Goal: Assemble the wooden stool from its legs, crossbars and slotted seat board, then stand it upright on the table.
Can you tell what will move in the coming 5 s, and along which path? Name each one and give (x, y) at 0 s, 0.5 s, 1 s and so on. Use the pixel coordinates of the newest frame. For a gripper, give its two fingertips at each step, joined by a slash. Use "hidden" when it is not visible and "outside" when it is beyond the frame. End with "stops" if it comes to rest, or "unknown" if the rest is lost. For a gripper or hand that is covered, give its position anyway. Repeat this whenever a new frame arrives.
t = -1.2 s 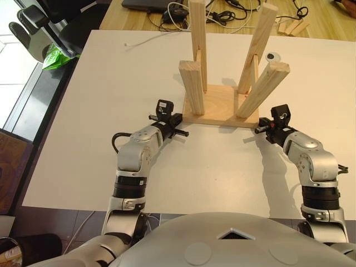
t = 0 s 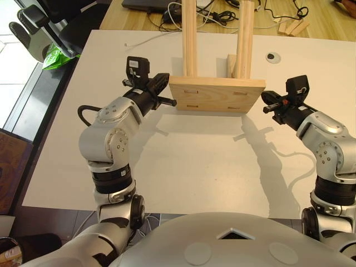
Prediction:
wooden stool: (216, 67) (212, 66) (211, 66) (211, 66) (211, 66) (211, 65) (212, 65) (214, 66) (214, 58) (215, 56) (214, 50)
left gripper: (167, 73)/(169, 75) (161, 73)/(164, 74) (151, 80)/(154, 81) (162, 88)/(165, 90) (170, 91)/(173, 93) (169, 90)/(172, 92) (168, 87)/(171, 89) (171, 82)/(174, 83) (166, 68)/(169, 70) (165, 60)/(168, 62) (165, 43)/(168, 46)
right gripper: (261, 94)/(263, 91) (265, 94)/(266, 91) (260, 96)/(262, 93) (251, 101)/(253, 99) (247, 103)/(249, 101) (247, 101)/(249, 99) (248, 98)/(251, 97) (251, 96)/(253, 93) (255, 88)/(258, 86) (261, 81)/(263, 78) (261, 66)/(263, 63)

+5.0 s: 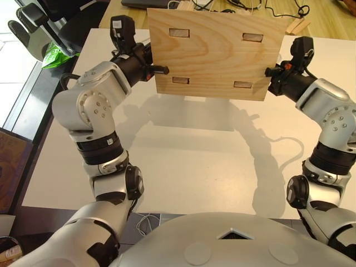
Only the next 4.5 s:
wooden stool: (214, 50) (210, 40) (207, 36) (203, 33) (198, 29) (197, 29) (195, 35) (193, 39) stops
left gripper: (165, 43)/(168, 46) (162, 27)/(164, 30) (162, 31)/(164, 34) (160, 32)/(161, 35) (152, 21)/(153, 24) (154, 9)/(155, 12) (140, 3)/(142, 4) (109, 0)/(113, 0) (100, 12)/(104, 12) (118, 27)/(122, 27)
right gripper: (261, 66)/(263, 63) (257, 55)/(258, 52) (254, 48)/(255, 45) (252, 42)/(252, 39) (246, 27)/(245, 24) (244, 16)/(244, 13) (241, 8)/(241, 5) (268, 1)/(271, 0) (307, 29)/(311, 28) (317, 31)/(321, 31)

